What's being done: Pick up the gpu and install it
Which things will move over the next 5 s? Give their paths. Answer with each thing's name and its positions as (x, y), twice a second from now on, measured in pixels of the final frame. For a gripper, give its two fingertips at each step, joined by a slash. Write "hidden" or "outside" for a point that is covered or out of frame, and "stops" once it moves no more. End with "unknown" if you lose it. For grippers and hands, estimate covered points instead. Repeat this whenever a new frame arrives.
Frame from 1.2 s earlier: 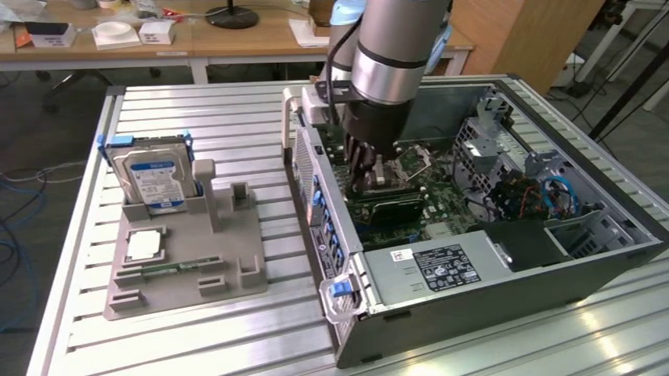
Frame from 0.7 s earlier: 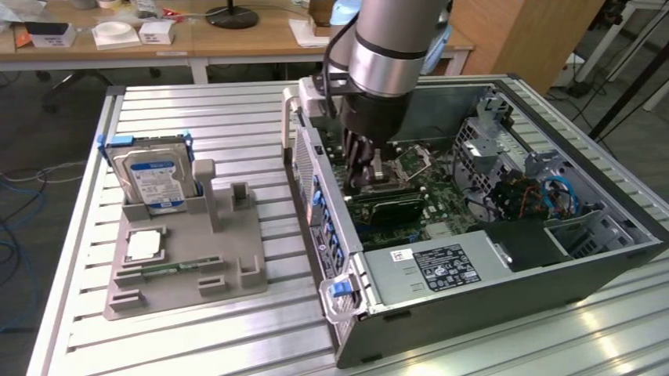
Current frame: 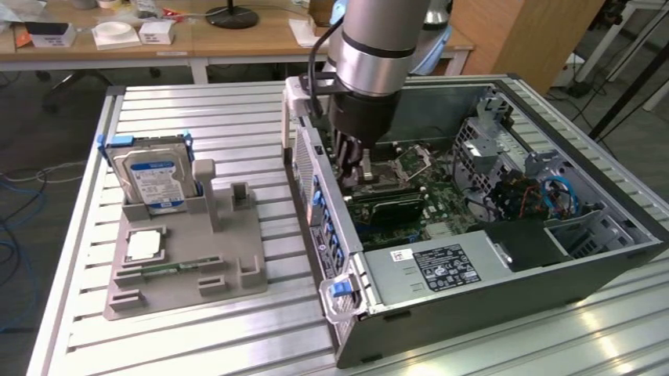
gripper: (341, 195)/(341, 195) (340, 195)/(340, 195) (340, 193)/(340, 194) (340, 192)/(340, 192) (337, 192)/(337, 193) (337, 195)/(337, 195) (338, 196)/(338, 196) (348, 194)/(348, 195) (363, 193)/(363, 193) (373, 195)/(373, 195) (383, 197)/(383, 197)

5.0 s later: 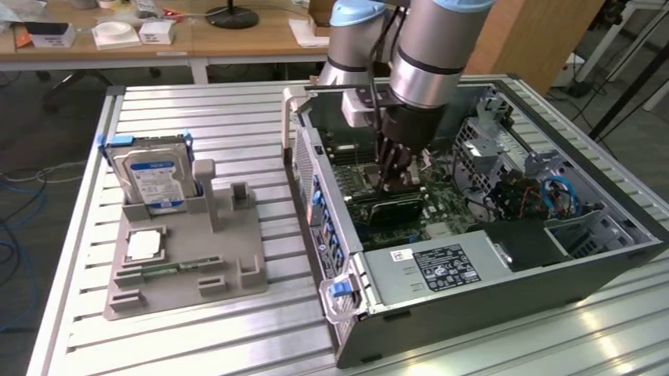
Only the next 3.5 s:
gripper: (383, 197)/(383, 197) (393, 198)/(394, 198) (399, 200)/(399, 200) (399, 201)/(399, 201) (398, 204)/(398, 204) (397, 205)/(397, 205) (400, 197)/(400, 197) (402, 192)/(402, 192)

